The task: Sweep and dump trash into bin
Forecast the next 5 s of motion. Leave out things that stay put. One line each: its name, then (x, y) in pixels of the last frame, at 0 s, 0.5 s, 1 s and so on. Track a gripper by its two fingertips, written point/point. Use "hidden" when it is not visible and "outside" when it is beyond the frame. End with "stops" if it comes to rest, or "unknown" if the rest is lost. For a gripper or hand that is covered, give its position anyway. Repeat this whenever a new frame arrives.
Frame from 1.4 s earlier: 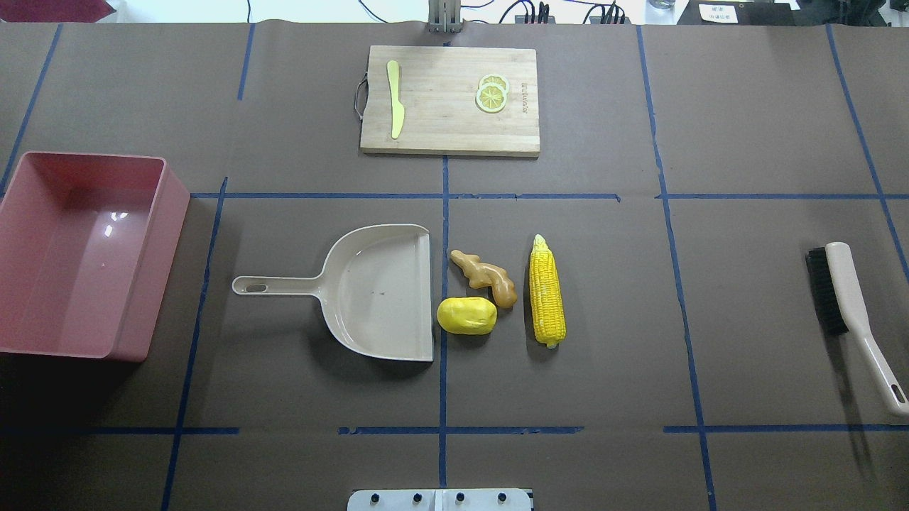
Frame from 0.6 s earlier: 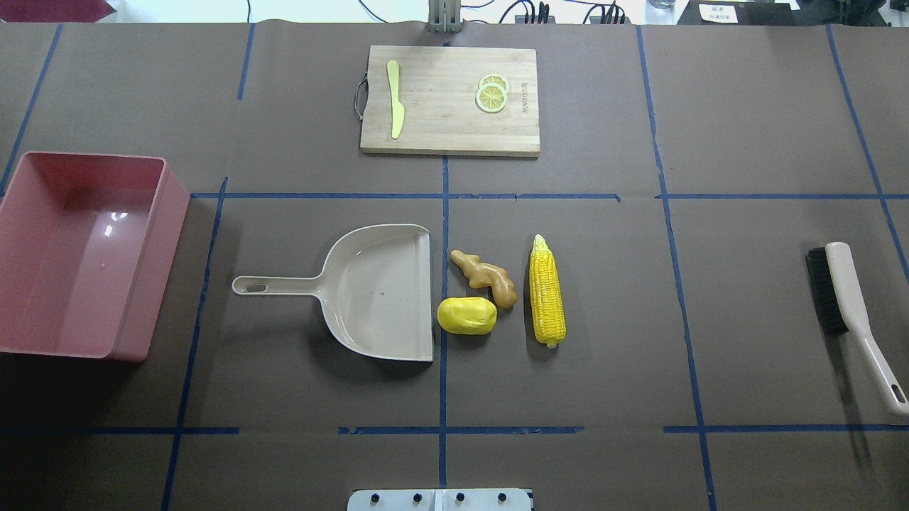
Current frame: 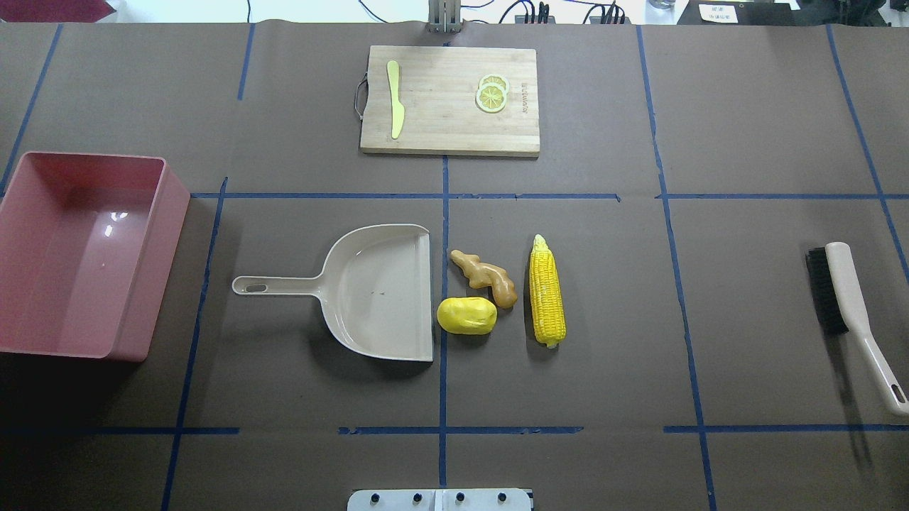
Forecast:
robot's left gripper: outside outside outside (17, 124)/(61, 155) (100, 140)/(138, 178) (143, 152)/(177, 193) (160, 162)/(193, 204) (167, 165)/(199, 207) (175, 174)/(206, 216) (176, 175)/(206, 217) (188, 186)/(216, 229)
robot's right gripper: outside outside outside outside outside (879, 281)/outside (841, 314)/(894, 319) (842, 347)/(895, 350) (842, 366)/(891, 368) (855, 374)/(873, 375) (854, 370)/(869, 370)

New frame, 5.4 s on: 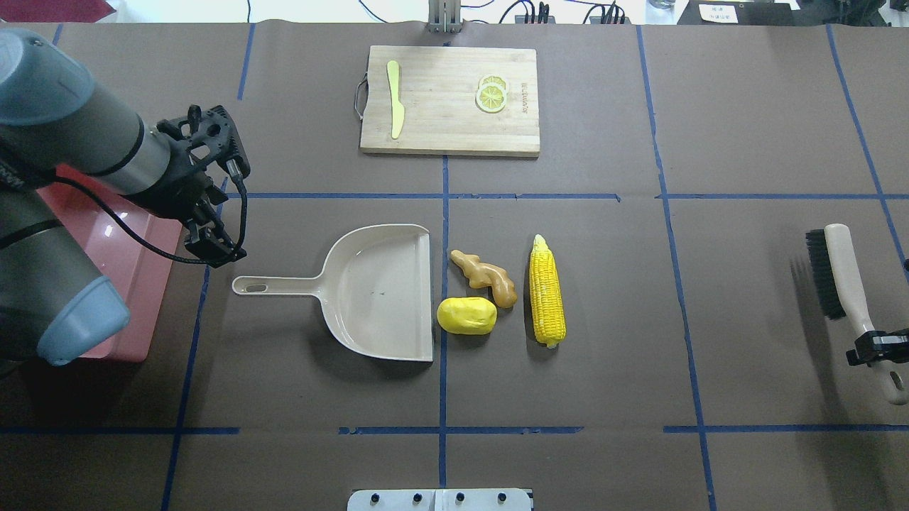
hand brush with black bristles: (849, 299) (829, 286) (822, 280) (816, 276) (814, 274) (799, 271) (775, 267) (727, 271) (695, 276) (656, 288) (616, 299)
robot's left gripper: (223, 206)/(239, 256) (252, 235)/(253, 290) (285, 254)/(284, 308) (294, 254)/(294, 307) (295, 261)/(295, 306) (292, 277)/(292, 295) (290, 276)/(290, 295) (294, 274)/(294, 293) (291, 271)/(291, 290) (296, 277)/(296, 296) (301, 282)/(301, 302)
robot's right gripper: (845, 359)/(860, 360) (825, 347)/(840, 348) (810, 336)/(825, 338) (808, 335)/(823, 336) (807, 334)/(822, 335) (804, 334)/(820, 336) (770, 328)/(786, 329) (715, 332)/(732, 333) (682, 339)/(699, 339) (664, 360)/(681, 360) (620, 369)/(637, 369)

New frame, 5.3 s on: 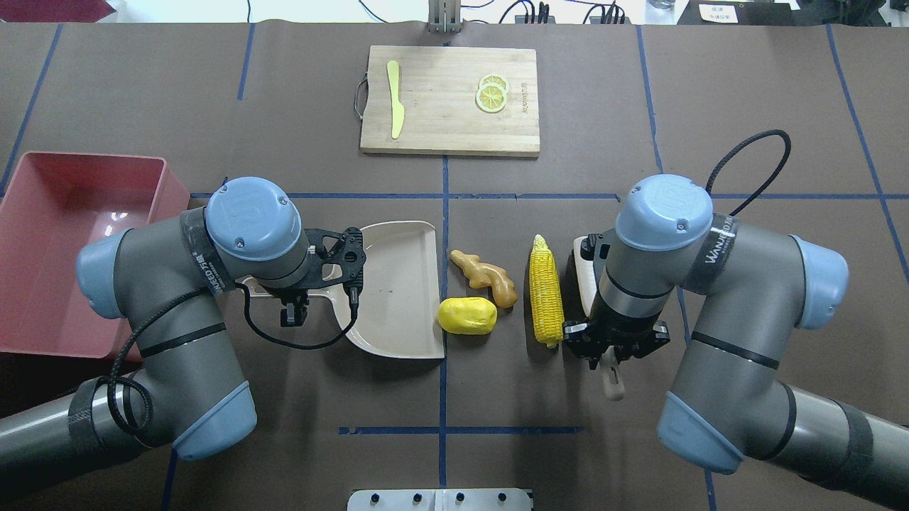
beige dustpan: (368, 290) (372, 291) (378, 293) (385, 298) (394, 299) (402, 301) (409, 304) (416, 309) (419, 312) (423, 309) (430, 296)
hand brush with black bristles: (592, 307) (560, 307) (546, 315) (516, 318) (478, 315) (459, 313) (456, 310) (463, 300) (478, 277) (496, 256) (535, 243)
yellow corn cob: (547, 292) (531, 294) (517, 298) (490, 301) (460, 303) (447, 306) (449, 311) (461, 318) (468, 322) (471, 318) (477, 302)
tan ginger root: (486, 278) (484, 278) (478, 277) (458, 281) (428, 282) (413, 287) (414, 290) (422, 294) (426, 298) (428, 295) (433, 283)
lumpy yellow potato: (466, 315) (467, 317) (468, 322) (452, 341) (422, 338) (413, 340) (415, 343) (424, 348) (430, 352) (433, 349) (439, 336)
robot's left gripper: (302, 284)/(302, 303) (304, 284)/(304, 304) (311, 285)/(311, 304) (318, 292)/(318, 311) (322, 290)/(322, 309) (327, 294)/(327, 314) (332, 296)/(331, 315) (346, 302)/(345, 321) (349, 310)/(349, 329) (349, 309)/(349, 327) (359, 302)/(359, 321)
robot's right gripper: (585, 365)/(602, 364) (554, 367)/(571, 366) (544, 375)/(561, 374) (513, 376)/(530, 376) (473, 374)/(490, 374) (455, 374)/(472, 374) (450, 375)/(467, 375) (454, 360)/(472, 361) (467, 339)/(485, 341) (486, 315)/(504, 317) (518, 305)/(536, 308)

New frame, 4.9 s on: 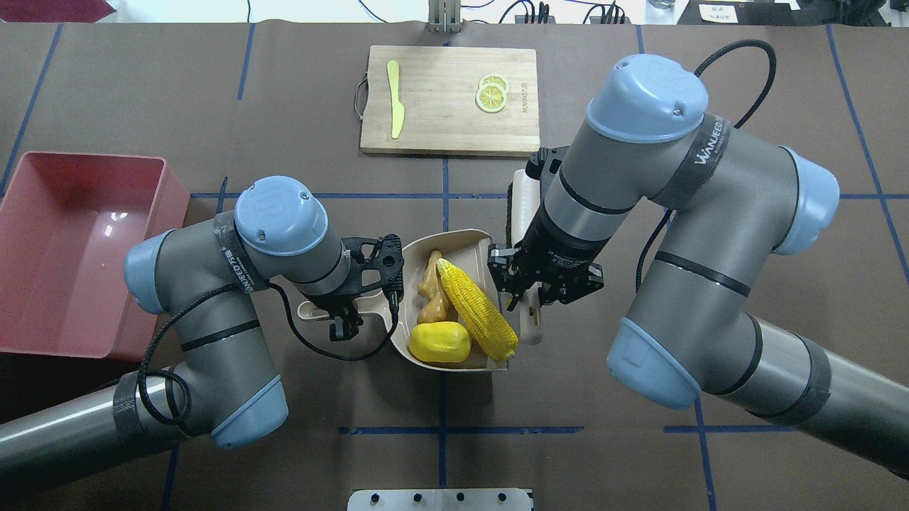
beige dustpan: (430, 302) (427, 274) (397, 239) (312, 193) (227, 148) (120, 116) (43, 119) (8, 147) (3, 190) (2, 218) (1, 247)
hand brush with black bristles: (523, 246) (574, 234) (624, 221) (667, 205) (711, 189) (742, 184) (762, 188) (797, 207) (835, 233) (836, 242) (837, 251)
yellow corn cob: (477, 309) (477, 279) (450, 241) (367, 190) (284, 138) (170, 98) (67, 96) hidden hidden hidden hidden
tan ginger root: (433, 290) (432, 263) (404, 231) (320, 186) (235, 140) (148, 106) hidden hidden hidden hidden hidden
lumpy yellow potato: (439, 342) (440, 314) (413, 281) (329, 235) (245, 190) (135, 152) (43, 148) hidden hidden hidden hidden
robot's left gripper: (356, 304)/(356, 323) (362, 293)/(363, 312) (335, 254)/(337, 273) (269, 218)/(271, 238) (173, 186)/(177, 208) (9, 167)/(16, 187) outside outside outside outside outside
robot's right gripper: (509, 308)/(527, 312) (554, 296)/(573, 300) (611, 287)/(631, 290) (662, 269)/(683, 271) (703, 258)/(724, 259) (738, 255)/(759, 254) (762, 261)/(782, 260) (801, 274)/(822, 272) (848, 305)/(867, 303) (850, 317)/(869, 315) (849, 318)/(867, 316)

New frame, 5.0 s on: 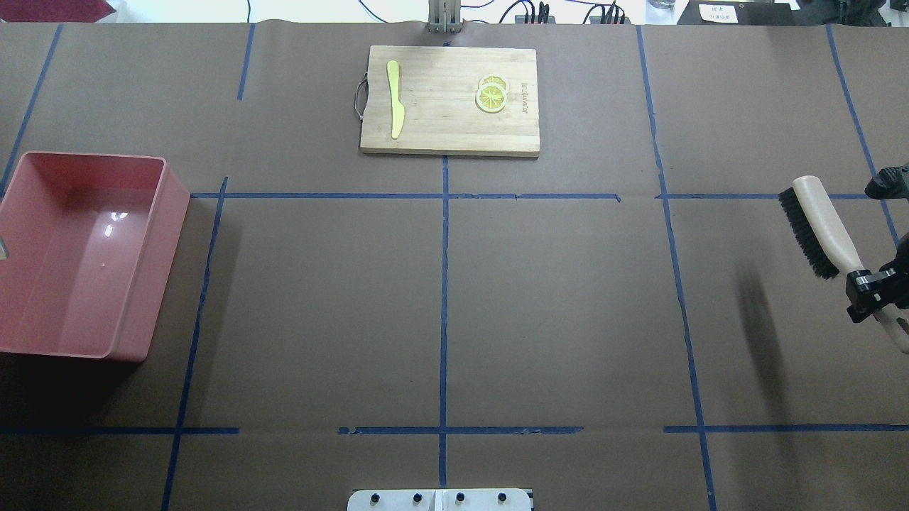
beige dustpan: (1, 248) hidden hidden hidden (1, 220) (5, 214) (10, 203) (24, 189) (55, 167) (147, 176) (255, 225)
hand brush with black bristles: (837, 251) (835, 250) (835, 250) (839, 253) (828, 257) (814, 265) (806, 275) (796, 284) (780, 288) stops
yellow corn cob: hidden (71, 231) (118, 210) (122, 197) (122, 197) (122, 197) (122, 197) (122, 197) hidden hidden hidden
lumpy yellow potato: hidden hidden (19, 286) (113, 276) stops
robot's left gripper: outside outside outside outside outside outside outside outside outside (43, 187)/(46, 212) (183, 231)/(183, 254)
robot's right gripper: (849, 318)/(867, 316) (846, 316)/(865, 314) (846, 316)/(864, 314) (848, 318)/(866, 317) (826, 317)/(842, 318) (806, 326)/(821, 328) (800, 339)/(815, 340) (792, 338)/(825, 340) (792, 310)/(845, 314) (856, 260)/outside outside

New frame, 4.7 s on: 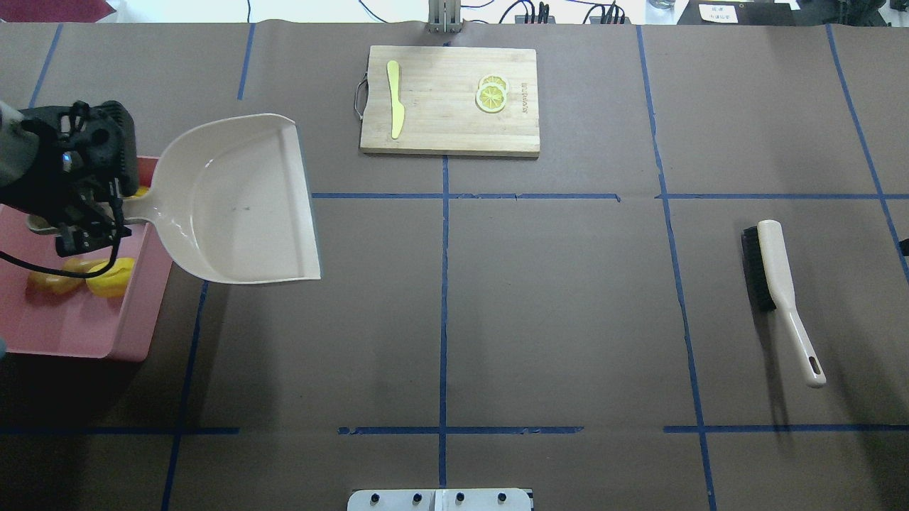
beige dustpan: (213, 202) (295, 247) (326, 264) (347, 267) (353, 277) (356, 282) stops
robot's left gripper: (123, 211)/(124, 234) (222, 247)/(221, 268) (265, 256)/(263, 275) (281, 255)/(279, 273) (288, 267)/(286, 285) (294, 261)/(290, 295) (289, 246)/(282, 299) (241, 192)/(247, 246) (103, 119)/(139, 167) outside outside
robot's right gripper: (896, 251)/outside outside outside outside outside outside outside outside outside stops

